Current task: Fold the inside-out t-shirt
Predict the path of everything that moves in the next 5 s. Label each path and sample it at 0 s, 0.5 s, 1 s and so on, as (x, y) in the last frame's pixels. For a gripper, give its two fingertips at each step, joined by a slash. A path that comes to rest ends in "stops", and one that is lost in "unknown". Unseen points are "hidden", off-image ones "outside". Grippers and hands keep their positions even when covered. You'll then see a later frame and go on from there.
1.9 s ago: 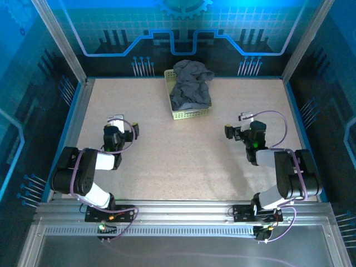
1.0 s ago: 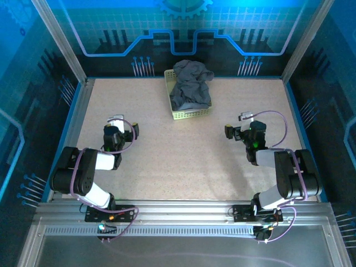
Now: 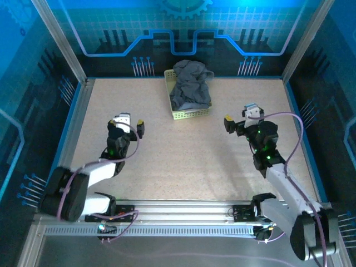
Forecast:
dark grey t-shirt: (191, 86) (191, 86) (191, 86) (191, 86) (190, 86) (184, 90) (181, 82) (206, 84) (250, 123) (251, 139) (250, 141)
light green plastic basket: (187, 93) (187, 93) (187, 93) (187, 93) (187, 94) (181, 97) (175, 103) (172, 107) (172, 107) (172, 107) (167, 107)
robot's left gripper: (118, 120)/(138, 121) (98, 118)/(115, 107) (123, 127)/(139, 118) (127, 128)/(144, 120) (128, 128)/(144, 120) (128, 127)/(145, 119) (130, 129)/(147, 122) (138, 124)/(155, 118) (182, 114)/(201, 112) (202, 111)/(220, 107) (196, 109)/(213, 105)
robot's right gripper: (228, 115)/(249, 108) (236, 102)/(255, 106) (191, 90)/(210, 90) (182, 97)/(199, 95) (182, 101)/(195, 100) (181, 97)/(181, 97) (177, 68)/(178, 68) (212, 45)/(213, 45) (250, 107)/(250, 107) (238, 135)/(239, 135) (236, 137)/(236, 137)

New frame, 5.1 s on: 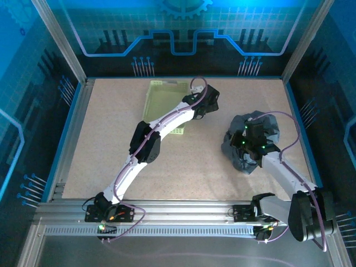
dark grey t-shirt: (250, 141) (249, 141) (248, 141) (221, 144) (188, 148) (187, 148) (186, 148) (183, 148) (180, 148) (177, 149) (174, 151)
light green plastic basket: (166, 107) (140, 103) (111, 95) (105, 93) stops
robot's left gripper: (193, 109)/(210, 104) (166, 106)/(181, 100) (132, 102)/(145, 92) (126, 100)/(140, 90) (121, 116)/(137, 105) (158, 126)/(177, 125) (167, 135)/(178, 136) (170, 125)/(170, 125) (154, 111)/(154, 111) (153, 150)/(163, 150) (160, 162)/(177, 171)
robot's right gripper: (235, 138)/(235, 138) (231, 139)/(232, 139) (232, 140)/(233, 141) (225, 140)/(226, 140) (177, 140)/(190, 136) (204, 140)/(219, 139) (201, 140)/(207, 141) (208, 120)/(209, 120) (213, 107)/(214, 107) (218, 121)/(219, 121) (223, 135)/(223, 135)

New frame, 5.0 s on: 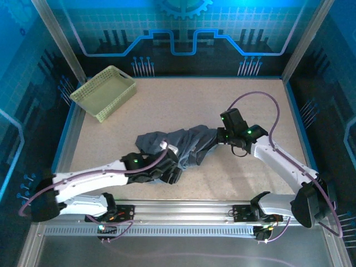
dark grey t-shirt: (174, 151) (179, 150) (202, 141) (196, 151) (196, 151) (191, 152) (183, 153) (176, 154) (174, 154) (173, 154) (175, 137)
robot's left gripper: (160, 163)/(177, 171) (166, 163)/(167, 163) (164, 117)/(165, 117) (161, 131)/(178, 137) (175, 161)/(189, 169) (181, 161)/(183, 162) (165, 146)/(165, 146) (125, 140)/(125, 140) (121, 139)/(121, 139) (123, 140)/(123, 139) (114, 110)/(114, 110)
robot's right gripper: (223, 135)/(223, 135) (233, 128)/(234, 128) (259, 110)/(260, 110) (233, 121)/(234, 121) (235, 120)/(235, 120) (235, 123)/(236, 123) (228, 126)/(228, 126) (199, 143)/(213, 139) (222, 143)/(237, 145) (220, 149)/(226, 150) (250, 105)/(251, 105)

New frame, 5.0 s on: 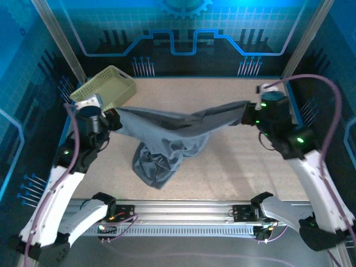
dark grey t-shirt: (175, 137) (199, 131) (202, 137) (193, 146) (195, 134) (195, 134) (195, 134) (196, 132) (197, 128) stops
robot's left gripper: (114, 111)/(114, 111) (85, 87)/(86, 87) (115, 63)/(115, 63) (148, 86)/(148, 86) (140, 77)/(149, 75) (129, 87)/(147, 82) (147, 151)/(164, 149) (150, 160)/(166, 156) (163, 144)/(181, 144) (194, 159)/(204, 172) (195, 160)/(200, 168)
robot's right gripper: (249, 106)/(250, 106) (321, 90)/(322, 90) (285, 66)/(286, 66) (238, 84)/(238, 84) (230, 77)/(241, 78) (238, 85)/(254, 89) (223, 149)/(239, 152) (223, 157)/(237, 163) (228, 130)/(242, 136) (237, 147)/(252, 154) (233, 155)/(247, 162)

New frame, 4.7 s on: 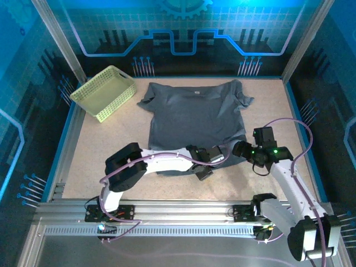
robot's left gripper: (196, 161)/(204, 172) (194, 160)/(199, 167) (195, 160)/(199, 166) (194, 161)/(199, 166) (194, 161)/(199, 167) (195, 157)/(204, 169) (205, 151)/(217, 165) (199, 151)/(205, 158) (207, 142)/(207, 142) (205, 136)/(206, 136) (208, 130)/(208, 130)
robot's right gripper: (236, 150)/(251, 157) (233, 157)/(244, 163) (230, 159)/(239, 164) (230, 154)/(238, 158) (231, 154)/(236, 157) (236, 154)/(236, 155) (238, 150)/(238, 150) (241, 147)/(241, 147) (234, 144)/(242, 147) (203, 167)/(213, 163) (194, 166)/(204, 159)

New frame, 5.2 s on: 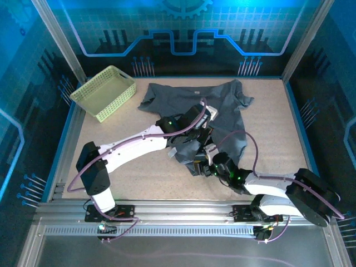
dark grey t-shirt: (201, 122) (199, 121) (201, 122) (201, 121) (201, 122) (200, 123) (199, 124) (197, 121) (198, 118) (197, 117) (194, 115)
robot's left gripper: (208, 130)/(208, 130) (207, 132)/(208, 132) (218, 130)/(218, 131) (222, 123)/(222, 124) (217, 123)/(218, 124) (219, 121)/(219, 121) (219, 108)/(220, 109) (230, 122)/(230, 122) (225, 114)/(225, 114) (201, 99)/(202, 99) (224, 107)/(225, 107)
robot's right gripper: (196, 161)/(206, 156) (205, 145)/(217, 143) (203, 137)/(216, 135) (199, 131)/(212, 130) (201, 119)/(212, 120) (194, 113)/(206, 115) (189, 121)/(203, 122) (185, 109)/(199, 112) (185, 107)/(198, 112) (187, 110)/(200, 114) (175, 105)/(190, 111)

